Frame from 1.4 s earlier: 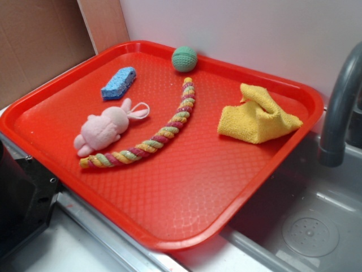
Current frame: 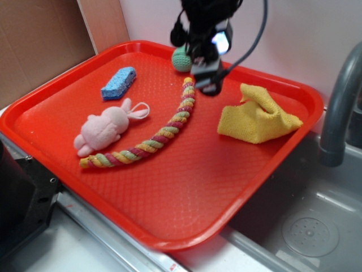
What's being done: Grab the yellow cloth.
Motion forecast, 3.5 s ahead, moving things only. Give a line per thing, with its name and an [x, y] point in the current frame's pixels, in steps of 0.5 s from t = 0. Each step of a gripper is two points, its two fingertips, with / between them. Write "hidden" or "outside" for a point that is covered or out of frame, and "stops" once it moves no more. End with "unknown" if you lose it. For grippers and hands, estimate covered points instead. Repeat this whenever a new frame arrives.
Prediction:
yellow cloth: [257, 117] [261, 125] [261, 126] [259, 128] [259, 129] [258, 132] [239, 135] [159, 91]
black robot gripper: [211, 94]/[221, 58] [210, 157]/[233, 121] [210, 170]/[236, 134] [211, 129]/[228, 91] [229, 138]/[244, 101] [241, 157]/[254, 126] [225, 157]/[233, 137] [155, 116]/[160, 101]

